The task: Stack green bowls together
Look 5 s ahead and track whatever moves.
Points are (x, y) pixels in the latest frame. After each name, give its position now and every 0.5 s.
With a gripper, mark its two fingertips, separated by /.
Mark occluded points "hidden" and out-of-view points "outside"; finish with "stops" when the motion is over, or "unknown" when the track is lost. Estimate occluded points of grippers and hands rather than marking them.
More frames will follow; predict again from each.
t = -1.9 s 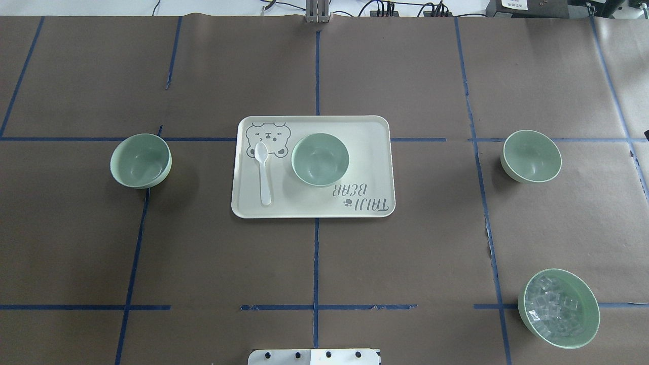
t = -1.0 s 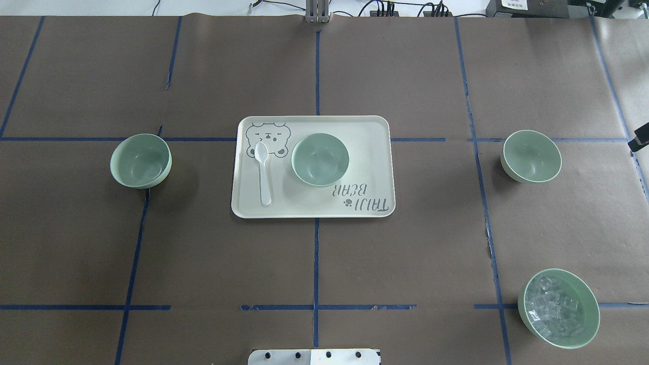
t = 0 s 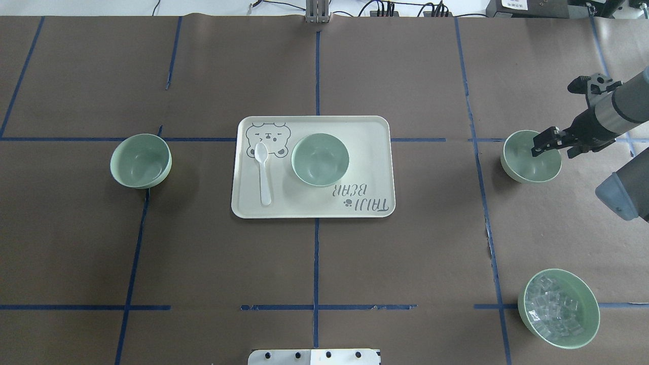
empty green bowl: (531, 156) (528, 156) (515, 151) (438, 140) (384, 140) (347, 145) (317, 151) stops
robot's left gripper: outside outside outside outside outside outside outside outside outside/(1, 128) (50, 141)/(87, 143) (84, 156)/(117, 157)
robot's right gripper: (534, 153)/(568, 154) (538, 162)/(554, 162) (536, 157)/(538, 157) (473, 139)/(475, 140) (373, 159)/(375, 160) (345, 161)/(347, 162) (343, 159)/(345, 159) (334, 150)/(347, 155) (362, 123)/(395, 140) (444, 111)/(479, 125) (457, 111)/(492, 124)

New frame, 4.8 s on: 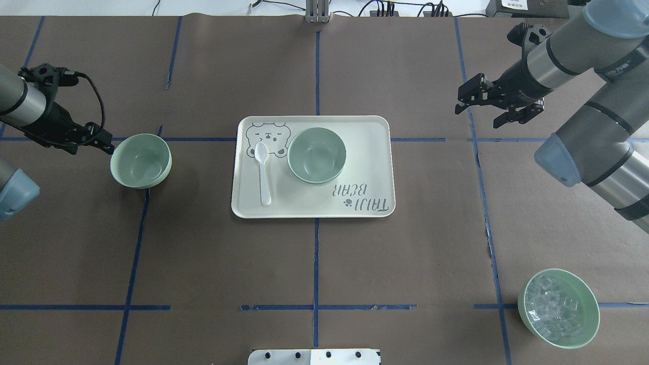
empty green bowl: (141, 161) (141, 161) (165, 146) (192, 129) (264, 124) (313, 134) (314, 142) (314, 151) stops
robot's left gripper: (77, 151)/(111, 152) (95, 163)/(124, 164) (116, 163)/(123, 163) (162, 133)/(164, 133) (249, 131)/(251, 131) (282, 141)/(284, 140) (285, 150)/(288, 150) (255, 141)/(283, 137) (148, 112)/(185, 115) outside/(25, 116) outside
robot's right gripper: (457, 111)/(492, 124) (459, 112)/(494, 125) (473, 112)/(508, 125) (488, 113)/(524, 125) (494, 116)/(529, 127) (495, 117)/(530, 128) (494, 117)/(529, 128) (497, 116)/(533, 127) (535, 113)/(572, 119) (607, 107)/(646, 104) outside

